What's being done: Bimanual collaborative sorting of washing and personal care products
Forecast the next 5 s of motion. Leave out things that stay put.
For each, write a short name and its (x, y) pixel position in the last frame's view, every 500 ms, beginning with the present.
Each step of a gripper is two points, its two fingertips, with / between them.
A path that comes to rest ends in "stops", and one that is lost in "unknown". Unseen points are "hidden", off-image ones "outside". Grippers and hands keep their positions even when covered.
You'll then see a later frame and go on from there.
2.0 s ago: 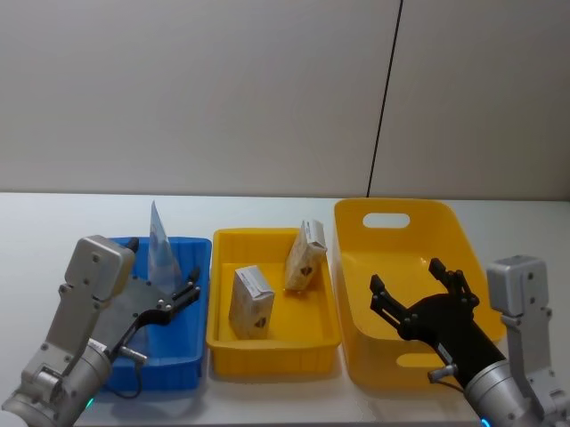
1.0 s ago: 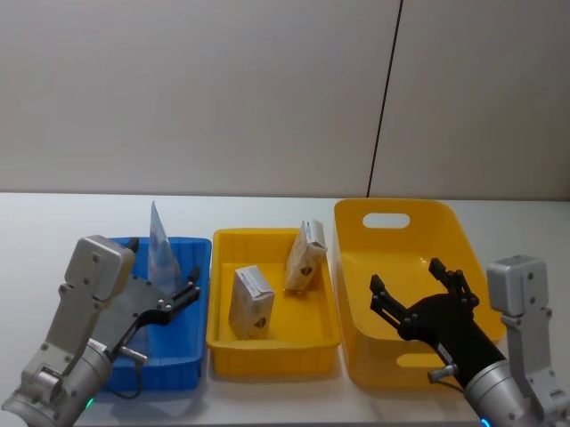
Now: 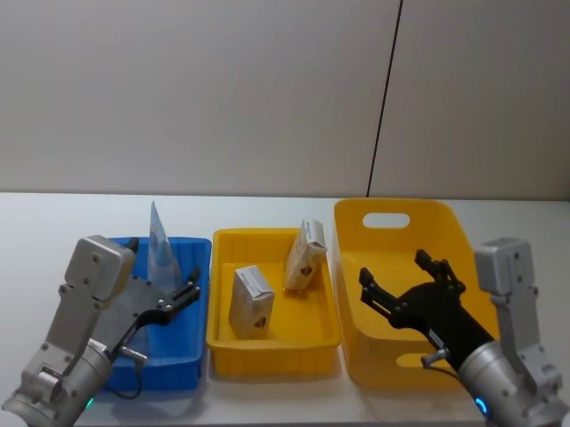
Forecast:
robot's right gripper: (362, 272)/(416, 253) (319, 257)/(364, 237) (262, 254)/(303, 233) (253, 261)/(293, 235) (254, 273)/(294, 243) (240, 291)/(279, 261) (235, 297)/(274, 268) (229, 300)/(268, 273) (224, 302)/(264, 277) (229, 300)/(253, 284) (234, 297)/(248, 288)

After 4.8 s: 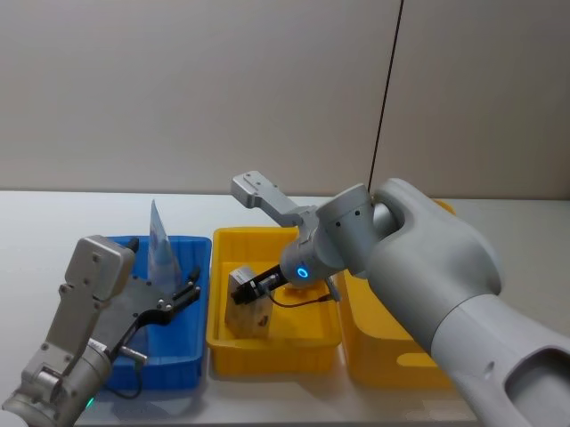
small white soap box: (248, 302) (248, 296) (254, 281) (289, 235) (334, 214) (398, 230) (404, 224) (416, 311) (421, 335) (424, 338) (426, 340)
robot's left gripper: (138, 242)/(195, 271) (138, 242)/(195, 271) (138, 242)/(195, 271) (138, 242)/(195, 271) (138, 242)/(195, 271) (138, 242)/(195, 271) (138, 242)/(195, 271) (137, 240)/(194, 269) (117, 232)/(176, 259) (97, 257)/(156, 279) (87, 276)/(146, 295)
robot's right gripper: (234, 297)/(249, 288) (233, 297)/(248, 288) (234, 274)/(249, 264) (256, 223)/(271, 212) (331, 198)/(346, 187) (387, 221)/(404, 211) (394, 214)/(411, 205) (386, 216)/(421, 198) (382, 218)/(428, 195) stops

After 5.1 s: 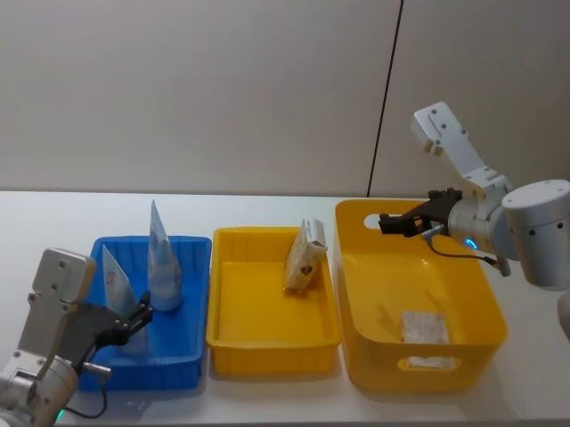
blue and white cleanser tube: (124, 304) (124, 304) (126, 302) (129, 302) (137, 302) (137, 302) (137, 300) (136, 292) (137, 275) (145, 249) (165, 211)
robot's left gripper: (87, 278)/(146, 297) (103, 282)/(159, 301) (108, 282)/(164, 301) (113, 282)/(160, 299) (126, 287)/(148, 294) (130, 288)/(143, 293) (130, 288)/(142, 293) (127, 279)/(140, 283) (125, 263)/(138, 265) (128, 238)/(141, 238) (146, 195)/(158, 193)
robot's right gripper: (382, 218)/(428, 194) (382, 218)/(428, 194) (382, 218)/(428, 194) (382, 218)/(428, 194) (382, 218)/(428, 194) (382, 218)/(428, 194) (382, 218)/(428, 194) (382, 218)/(428, 194) (382, 218)/(428, 194) (373, 217)/(418, 192) (340, 215)/(382, 187)

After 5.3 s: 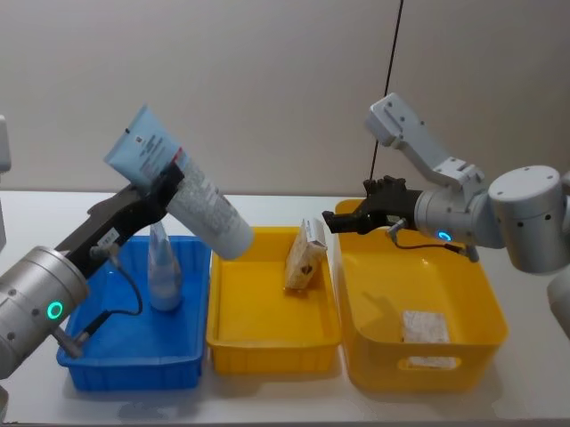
blue and white cleanser tube: (180, 184) (192, 181) (192, 172) (192, 165) (193, 168) (194, 172) (195, 172) (198, 170) (199, 167) (201, 163) (202, 162)
robot's left gripper: (163, 173)/(174, 171) (174, 168)/(186, 166) (171, 160)/(183, 157) (174, 154)/(185, 151) (174, 158)/(187, 156) (176, 161)/(188, 159) (178, 162)/(191, 160) (180, 159)/(193, 157) (181, 158)/(194, 157) (187, 153)/(200, 152) (194, 145)/(207, 145)
robot's right gripper: (324, 217)/(363, 185) (303, 213)/(340, 178) (283, 220)/(314, 180) (294, 240)/(319, 196) (319, 236)/(344, 188) (316, 215)/(342, 163) (288, 196)/(317, 143) (267, 199)/(294, 147) (260, 199)/(286, 148) (244, 204)/(269, 153) (228, 213)/(250, 161)

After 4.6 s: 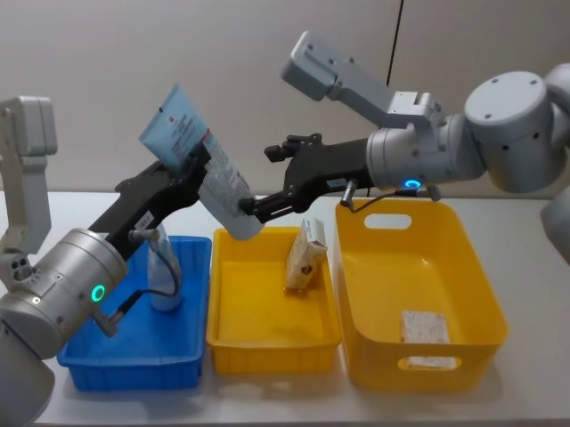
blue and white cleanser tube: (201, 163) (202, 162) (201, 162) (198, 166) (198, 173) (197, 180) (196, 186) (193, 187) (193, 188) (217, 184) (255, 177)
robot's left gripper: (188, 152)/(201, 151) (195, 145)/(209, 144) (197, 149)/(210, 148) (199, 154)/(213, 153) (201, 155)/(214, 155) (192, 153)/(205, 153) (188, 152)/(201, 151) (187, 152)/(201, 151) (177, 151)/(215, 149) (167, 152)/(223, 149) (167, 152)/(223, 149)
robot's right gripper: (241, 207)/(264, 155) (226, 214)/(247, 162) (216, 211)/(237, 159) (195, 212)/(215, 158) (172, 219)/(191, 165) (166, 215)/(177, 179) (165, 210)/(173, 186) (165, 208)/(172, 188) (165, 207)/(170, 190) (178, 204)/(183, 189) (227, 191)/(234, 178)

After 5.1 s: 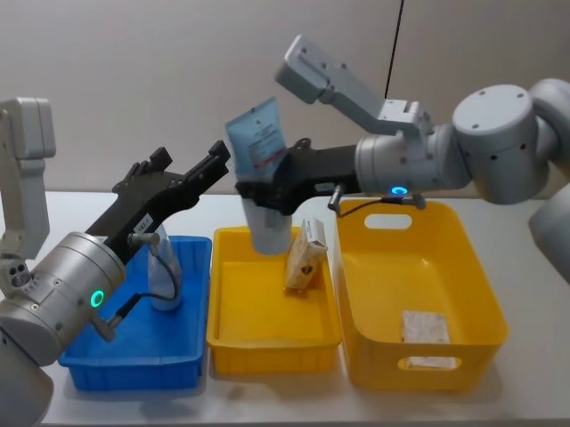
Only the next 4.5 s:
blue and white cleanser tube: (263, 175) (326, 172) (393, 180) (460, 201) (481, 189) (471, 170) (459, 169) (442, 179) (420, 229) (434, 248)
robot's right gripper: (240, 187)/(246, 174) (300, 175)/(308, 164) (373, 186)/(382, 178) (447, 212)/(456, 205) (472, 201)/(481, 195) (444, 169)/(453, 163) (431, 173)/(440, 166) (427, 178)/(440, 168) (417, 188)/(449, 162) (415, 190)/(451, 161)

